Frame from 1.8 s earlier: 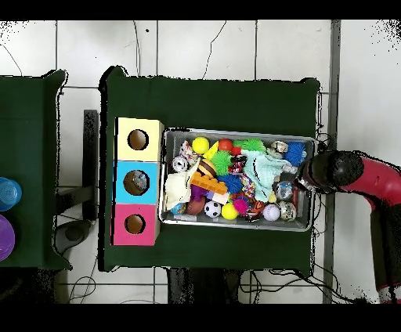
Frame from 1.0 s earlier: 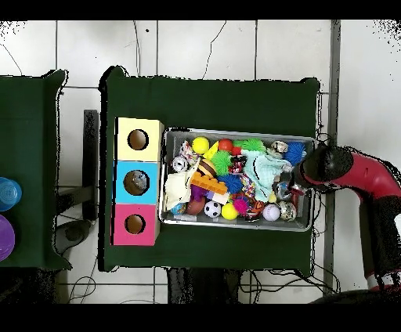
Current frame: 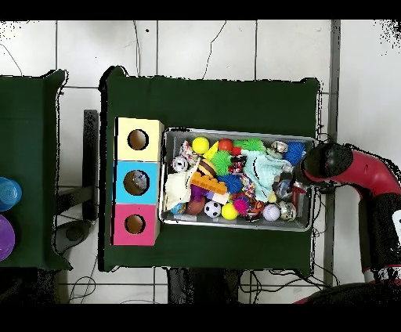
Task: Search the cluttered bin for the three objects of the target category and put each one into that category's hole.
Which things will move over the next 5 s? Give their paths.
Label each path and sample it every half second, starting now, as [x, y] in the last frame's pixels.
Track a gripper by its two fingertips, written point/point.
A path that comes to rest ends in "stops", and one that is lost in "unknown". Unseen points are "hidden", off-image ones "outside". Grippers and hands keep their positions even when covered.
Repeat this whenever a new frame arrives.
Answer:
blue-grey patterned ball: [284, 190] [283, 191] [282, 191] [282, 191] [283, 191] [283, 188] [275, 183] [247, 170] [202, 152] [165, 165] [148, 178]
gripper: [290, 187]/[293, 178] [287, 192]/[290, 182] [285, 194]/[288, 184] [286, 192]/[287, 187] [287, 191]/[289, 186] [292, 188]/[293, 183] [283, 184]/[285, 178] [251, 171]/[253, 164] [209, 151]/[212, 145] [171, 166]/[174, 160] [158, 182]/[162, 176]

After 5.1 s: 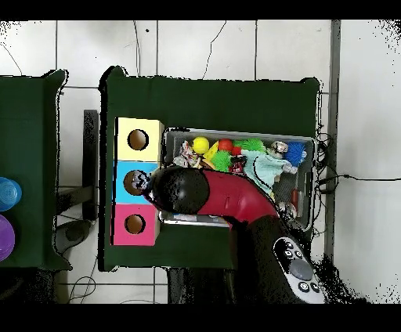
blue-grey patterned ball: [144, 181] [138, 179] [137, 175] [137, 180] stops
gripper: [158, 183]/[161, 178] [152, 178]/[155, 174] [145, 177]/[147, 174] [150, 182]/[150, 182] [147, 187]/[154, 179] [148, 188]/[158, 179] [150, 186]/[160, 177] [167, 179]/[178, 170] [177, 178]/[189, 170] [179, 186]/[191, 178] [183, 185]/[194, 178]

